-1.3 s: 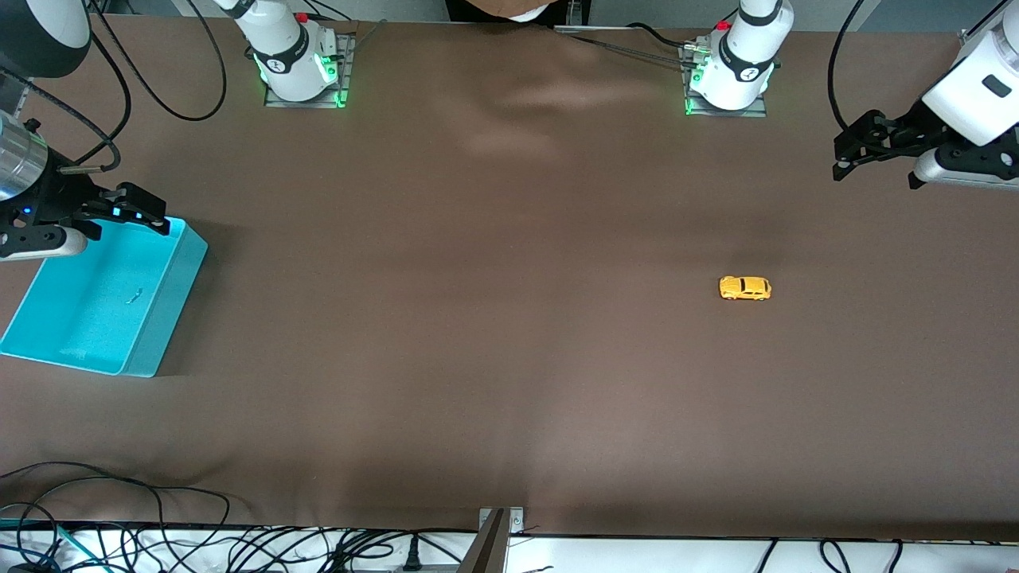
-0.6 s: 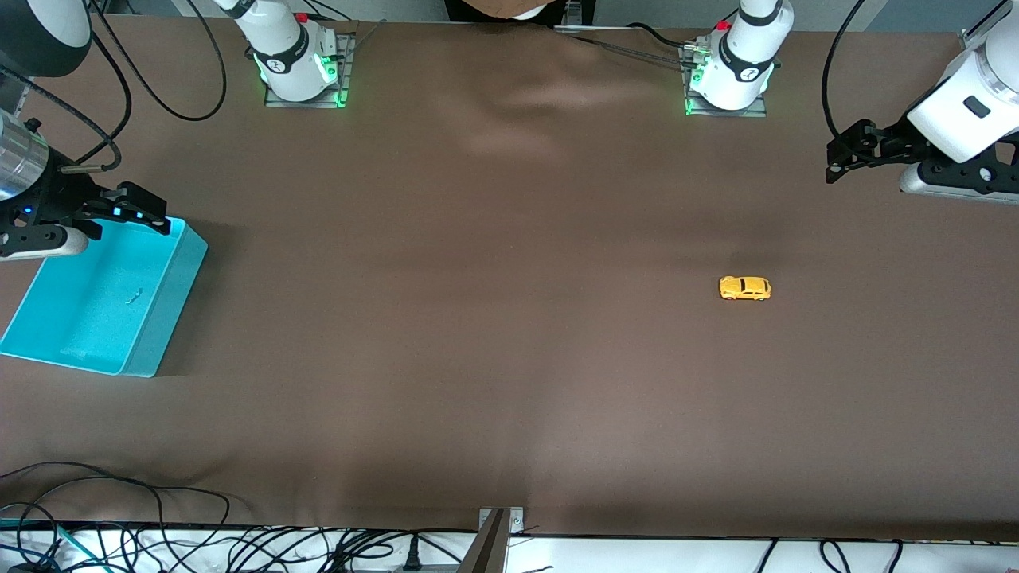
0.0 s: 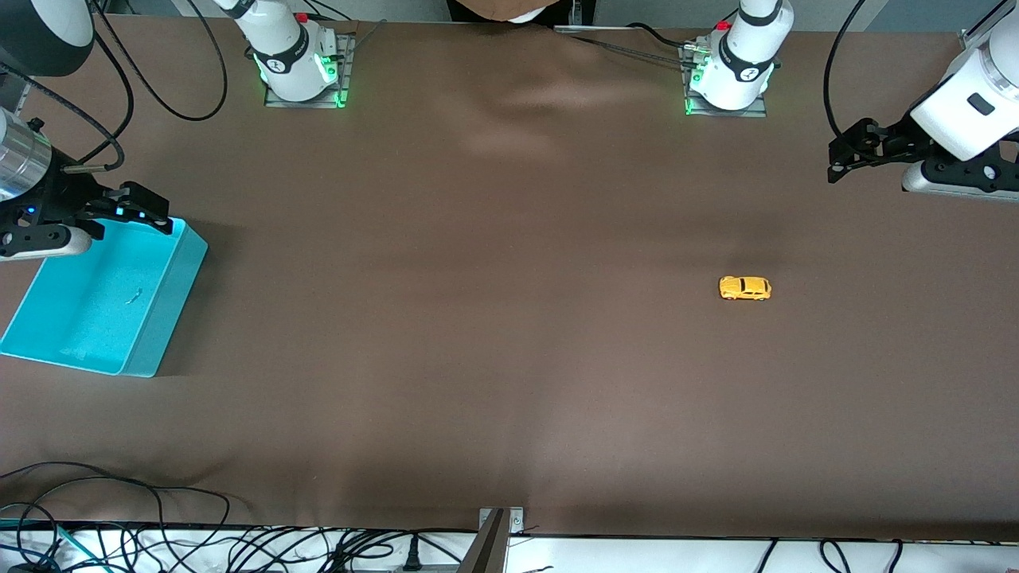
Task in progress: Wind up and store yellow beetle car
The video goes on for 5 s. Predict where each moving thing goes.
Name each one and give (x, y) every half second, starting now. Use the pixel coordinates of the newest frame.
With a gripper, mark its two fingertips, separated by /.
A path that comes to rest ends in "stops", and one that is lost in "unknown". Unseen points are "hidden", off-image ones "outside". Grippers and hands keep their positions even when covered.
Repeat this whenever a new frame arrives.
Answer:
robot's left gripper: (833, 176)/(900, 184) (833, 176)/(900, 184) (825, 186)/(890, 194) (825, 187)/(890, 194) (812, 202)/(874, 210) (795, 241)/(851, 254) (785, 275)/(825, 308) (777, 282)/(796, 322) (757, 278)/(769, 318) (750, 267)/(761, 306) (747, 273)/(754, 299)
robot's right gripper: (105, 234)/(167, 228) (115, 233)/(177, 229) (119, 234)/(181, 229) (119, 234)/(181, 229) (120, 234)/(181, 230) (127, 238)/(187, 234) (136, 241)/(196, 236) stops

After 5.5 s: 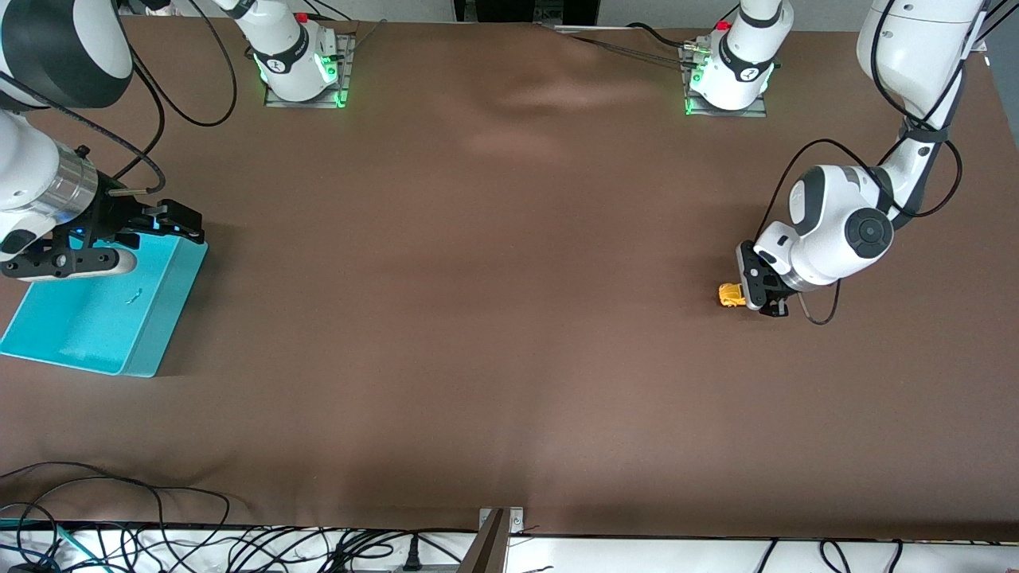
yellow beetle toy car: (744, 294) (725, 296) (741, 298) (800, 302) (785, 302) (723, 300) (661, 297) (445, 293) (277, 295) (231, 301) (231, 301)
robot's left gripper: (749, 285)/(752, 304) (726, 287)/(728, 306) (738, 288)/(739, 307) (815, 296)/(818, 315) (835, 296)/(838, 315) (835, 296)/(838, 321) (862, 292)/(865, 337) (874, 268)/(887, 315) (869, 258)/(887, 309) (859, 255)/(884, 304) (825, 241)/(869, 279)
robot's right gripper: (140, 243)/(199, 238) (140, 243)/(199, 238) (141, 244)/(200, 238) (142, 244)/(200, 239) (142, 244)/(201, 239) (142, 244)/(201, 239) (142, 244)/(201, 239) (143, 249)/(201, 238) (148, 261)/(203, 237) (161, 280)/(205, 239) (175, 291)/(202, 244)

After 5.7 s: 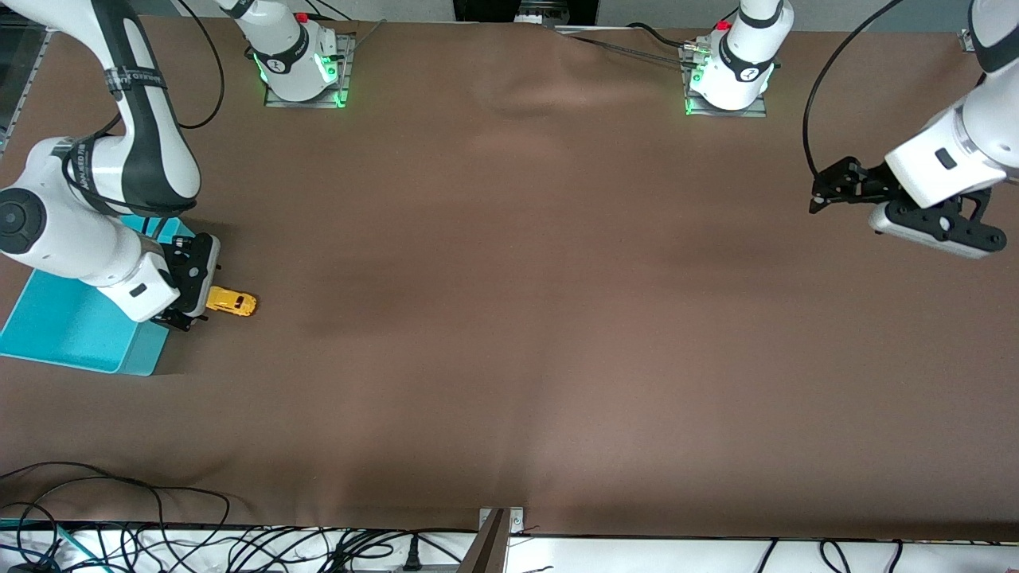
yellow beetle toy car: (231, 301) (231, 301) (231, 301) (231, 301) (231, 301) (230, 301) (228, 307) (206, 312) (155, 300) (122, 289) (115, 285)
robot's left gripper: (814, 206)/(874, 224) (814, 178)/(876, 195) (816, 178)/(878, 193) (822, 179)/(885, 193) (847, 178)/(914, 191) (845, 181)/(911, 194) stops
robot's right gripper: (203, 317)/(214, 270) (214, 315)/(221, 270) (226, 313)/(232, 270) (230, 317)/(235, 275) (228, 320)/(233, 279) (231, 315)/(234, 286) (229, 317)/(231, 297) (210, 327)/(211, 306) (151, 311)/(153, 288) (112, 294)/(112, 272) (113, 295)/(113, 275)

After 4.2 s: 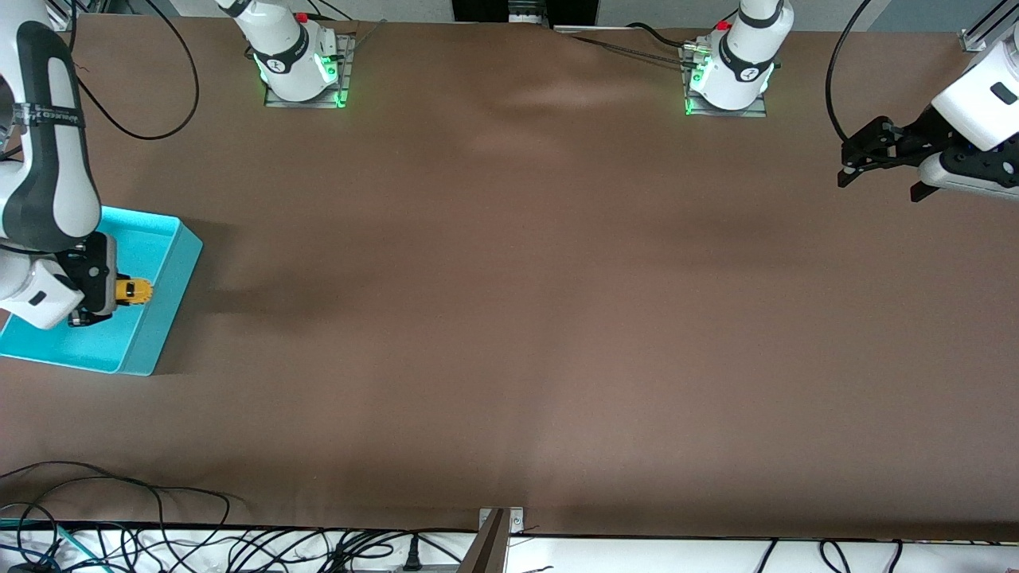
robot's right gripper: (125, 303)/(125, 280) (111, 295)/(110, 273) (115, 298)/(115, 277) (129, 300)/(130, 280) (123, 309)/(128, 269) (106, 297)/(118, 253) (93, 280)/(120, 237) (95, 268)/(133, 232) (88, 216)/(137, 200) (89, 199)/(143, 193) (98, 189)/(158, 190)

